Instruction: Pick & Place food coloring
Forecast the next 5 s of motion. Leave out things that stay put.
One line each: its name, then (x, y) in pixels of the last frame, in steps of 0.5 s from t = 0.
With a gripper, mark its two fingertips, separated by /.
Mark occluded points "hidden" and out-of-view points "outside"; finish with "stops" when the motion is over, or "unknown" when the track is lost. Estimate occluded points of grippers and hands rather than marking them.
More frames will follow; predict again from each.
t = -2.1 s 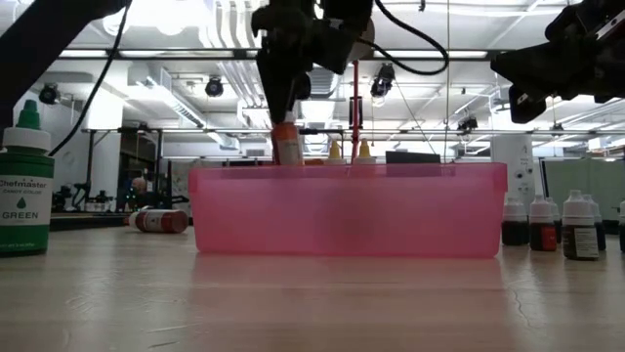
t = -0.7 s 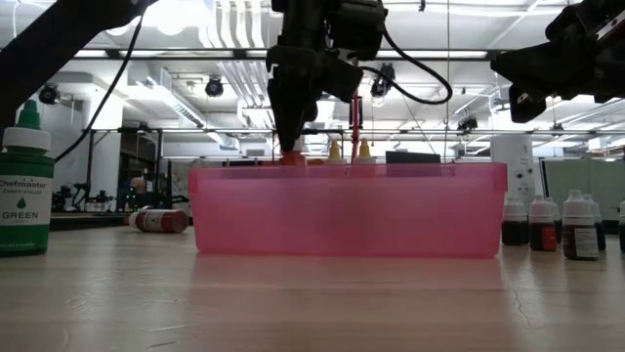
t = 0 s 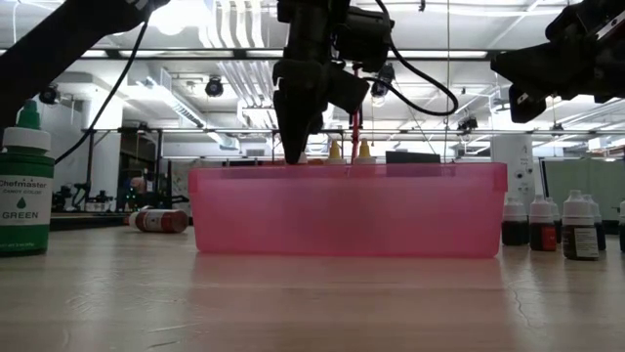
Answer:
orange food coloring bottle: (296, 182) (303, 183) (307, 184) (318, 184) stops
yellow food coloring bottle: (334, 184) (342, 184) (346, 184) stops
robot's left gripper: (290, 167)/(289, 165) (297, 168)/(296, 165) (300, 168)/(300, 165) (299, 168)/(299, 164) (275, 160)/(274, 155) (272, 114)/(272, 106) (242, 119)/(244, 110) (161, 104)/(158, 92) (82, 61)/(60, 35) (45, 60)/(21, 33) (36, 85)/(8, 64)
robot's right gripper: (493, 63)/(491, 65) (493, 65)/(491, 67) (493, 65)/(491, 67) (493, 65)/(491, 67) (493, 65)/(491, 67) (493, 63)/(491, 65) (493, 64)/(491, 67) (490, 68)/(488, 70) (488, 70)/(486, 72) stops

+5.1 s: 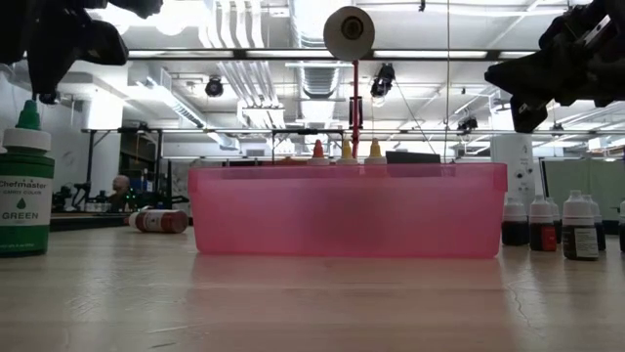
robot's left gripper: (34, 86)/(5, 65) (47, 88)/(22, 69) (51, 89)/(25, 70) (77, 97)/(44, 74) (55, 90)/(6, 62) (53, 121)/(1, 101) (48, 126)/outside (47, 101)/(4, 85) (68, 98)/(34, 86) (51, 128)/(12, 116) (48, 124)/(5, 105)

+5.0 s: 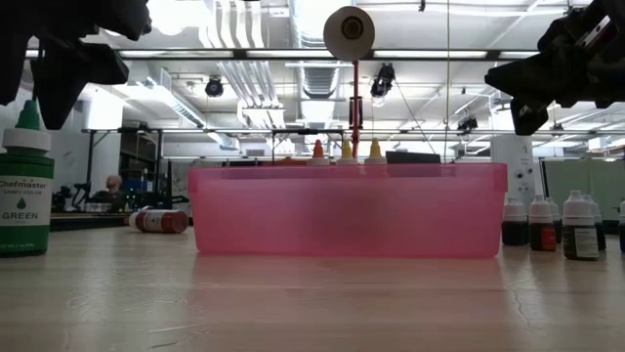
robot's left gripper: (48, 124)/(5, 105) (46, 115)/outside (54, 120)/(5, 96) (53, 134)/(6, 114) (58, 132)/(13, 111) (66, 131)/(23, 109) (67, 131)/(25, 110) (46, 133)/(2, 112) (44, 146)/(2, 129) (47, 153)/(7, 136) (42, 151)/(12, 138)

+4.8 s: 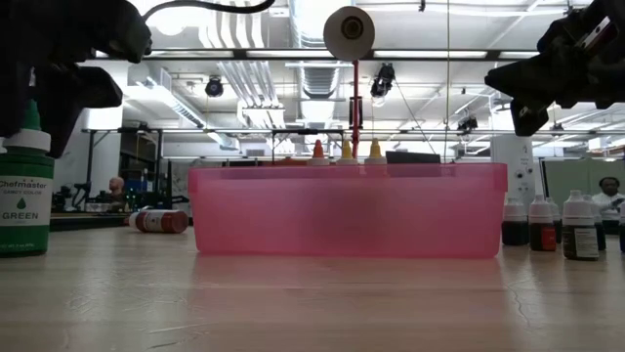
green food coloring bottle: (24, 184) (25, 184) (41, 167) (78, 158) (113, 160) (132, 156) (173, 143) (220, 138) (259, 141) (268, 154) (278, 167)
robot's left gripper: (46, 152)/(8, 136) (36, 148)/(19, 141) (46, 130)/(30, 121) (87, 124)/(77, 115) (123, 131)/(118, 124) (130, 133)/(125, 127) (174, 117)/(172, 110) (220, 114)/(219, 108) (256, 121)/(256, 116) (262, 132)/(262, 128) (273, 149)/(272, 146)

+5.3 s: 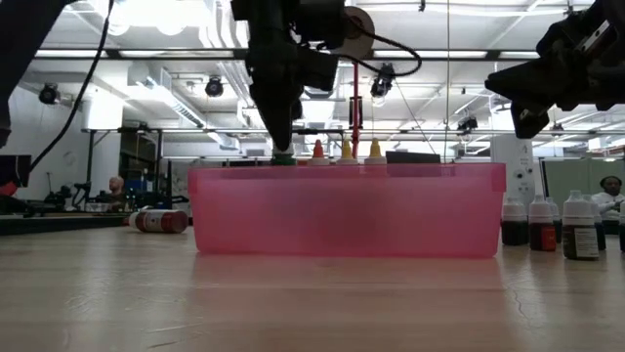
robot's left gripper: (284, 154)/(283, 151) (280, 166)/(279, 164) (281, 167)/(280, 163) (283, 155)/(282, 150) (278, 124)/(278, 117) (253, 120)/(253, 113) (205, 129)/(210, 125) (157, 147)/(167, 144) (155, 148)/(176, 145) (162, 151)/(182, 148) (176, 153)/(196, 148)

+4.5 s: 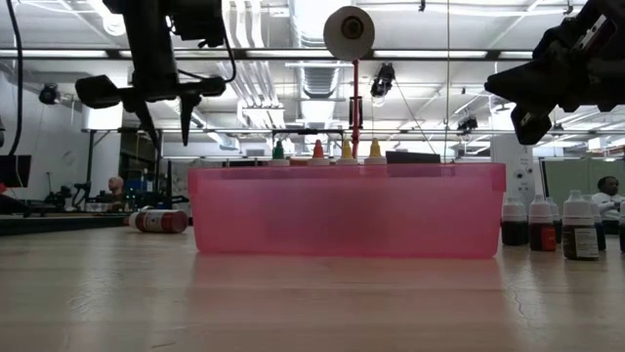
robot's left gripper: (162, 151)/(182, 148) (176, 153)/(196, 148) (177, 157)/(196, 153) (178, 157)/(196, 154) (172, 159)/(189, 157) (167, 167)/(183, 168) (160, 191)/(176, 193) (154, 210)/(170, 211) (148, 226)/(165, 226) (145, 228)/(162, 227) (158, 233)/(173, 230)
robot's right gripper: (486, 83)/(485, 86) (486, 84)/(485, 87) (489, 78)/(483, 91) (490, 62)/(481, 82) (491, 49)/(481, 69) (494, 47)/(483, 67) (494, 47)/(483, 67) (493, 56)/(482, 75) stops

